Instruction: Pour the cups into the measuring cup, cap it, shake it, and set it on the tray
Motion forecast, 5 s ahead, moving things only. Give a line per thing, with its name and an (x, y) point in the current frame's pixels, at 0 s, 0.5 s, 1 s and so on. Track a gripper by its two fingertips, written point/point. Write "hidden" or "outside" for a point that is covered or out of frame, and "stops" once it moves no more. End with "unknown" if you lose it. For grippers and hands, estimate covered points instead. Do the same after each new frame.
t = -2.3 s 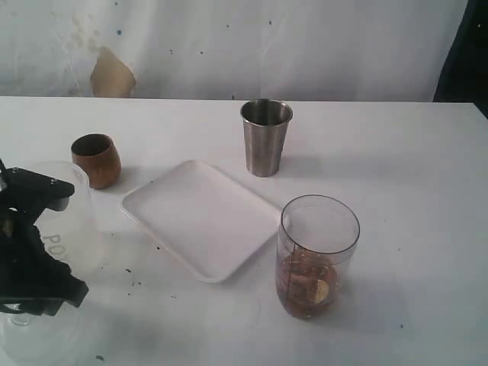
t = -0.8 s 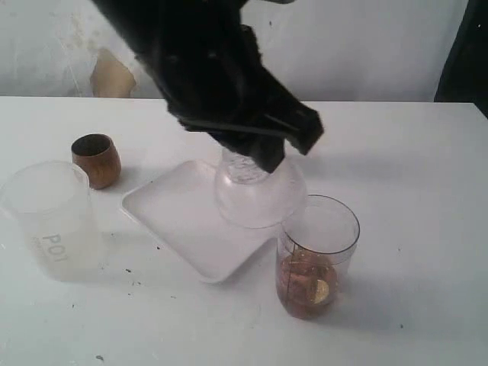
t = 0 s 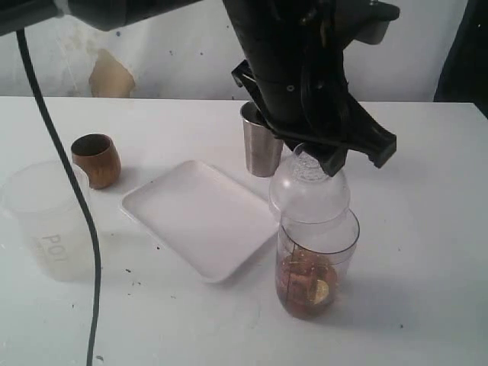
clear domed shaker lid: (310, 186) (316, 193) (323, 199) (322, 204) (313, 208) (316, 196) (321, 190) (320, 203) (320, 215) (324, 222) (329, 226)
clear measuring shaker cup: (316, 256) (316, 256) (316, 256) (313, 257) (309, 257) (315, 258) (318, 259) (318, 259) (316, 262) (319, 265) (323, 268)
robot's left gripper: (307, 150)/(339, 171) (323, 162)/(357, 186) (320, 157)/(352, 182) (319, 166)/(351, 192) (310, 167)/(341, 193) (309, 164)/(340, 191) (318, 148)/(349, 175) (320, 162)/(351, 188) (325, 171)/(356, 197) (321, 182)/(352, 208) (330, 199)/(359, 227)

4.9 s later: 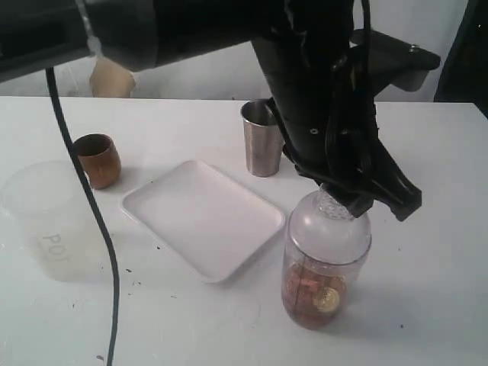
robot's left gripper: (332, 195)/(362, 222) (330, 196)/(360, 224) (332, 173)/(386, 217) (249, 67)/(249, 67) outside outside outside outside outside outside outside

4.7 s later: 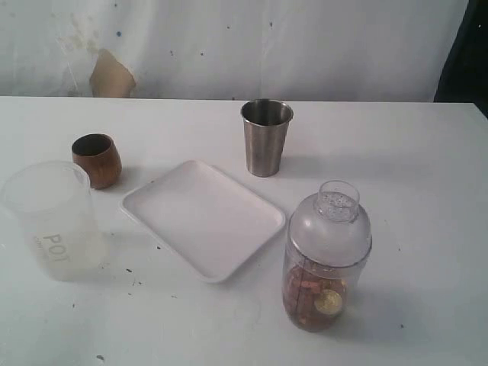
clear domed shaker lid: (330, 226) (330, 226) (330, 226) (328, 225) (325, 224) (322, 221) (316, 215) (324, 178) (287, 113) (221, 133) (188, 166)
clear measuring shaker cup: (324, 270) (324, 270) (324, 270) (321, 270) (319, 269) (315, 267) (310, 261) (304, 230) (255, 189) (224, 203) (208, 214)
robot's right gripper: outside outside (402, 285)/(402, 285) (310, 334)/(359, 282) (298, 293)/(352, 249) (276, 266)/(329, 233) (269, 266)/(317, 236) (266, 248)/(315, 222) (197, 234)/(243, 183) (180, 215)/(232, 168) (194, 217)/(242, 169)

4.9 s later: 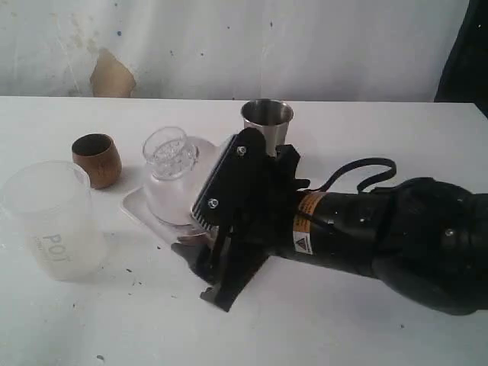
clear domed shaker lid: (181, 177) (213, 125) (194, 123) (181, 133) (93, 137) (61, 146) (57, 152) (53, 159) (55, 159) (55, 159) (57, 126)
clear measuring shaker cup: (210, 217) (201, 200) (213, 194) (248, 178) (179, 132) (149, 118) (139, 111) (130, 103) (127, 93) (127, 91) (124, 58)
robot's right gripper: (180, 238)/(221, 175) (166, 197)/(226, 171) (168, 215)/(219, 171) (208, 190)/(244, 134) (171, 159)/(164, 94) (155, 143)/(126, 84) (148, 136)/(107, 83) (147, 127)/(101, 75) (148, 119)/(95, 72) (149, 117)/(93, 71) (140, 92)/(80, 40)

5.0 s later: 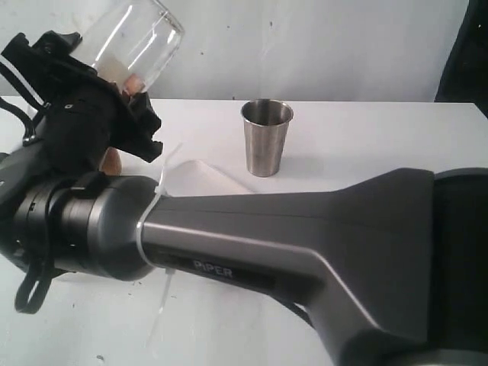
clear domed shaker lid: (57, 126) (59, 126) (59, 126) (59, 124) (53, 92) (109, 45) (145, 45) (168, 76) (183, 118) (189, 135) (191, 136)
clear measuring shaker cup: (124, 58) (117, 56) (117, 56) (118, 57) (136, 62) (177, 87) (177, 114) (176, 145) (187, 175) (193, 189) (196, 191)
robot's right gripper: (140, 92)/(80, 40) (136, 92)/(73, 44) (136, 92)/(72, 44) (136, 92)/(72, 44) (142, 92)/(103, 30) (141, 99)/(179, 43) (126, 113)/(183, 85) (141, 136)/(195, 117) (156, 172)/(204, 148) (163, 183)/(210, 160) (166, 189)/(214, 165)

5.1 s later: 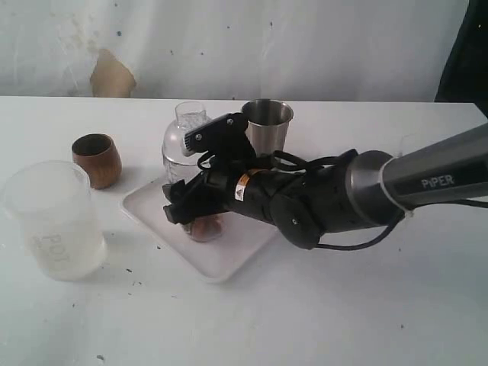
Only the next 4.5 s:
robot's right gripper: (168, 189)/(215, 166) (182, 213)/(239, 182) (272, 248)/(285, 241) (419, 220)/(419, 220) (481, 220)/(481, 220) outside outside outside stops

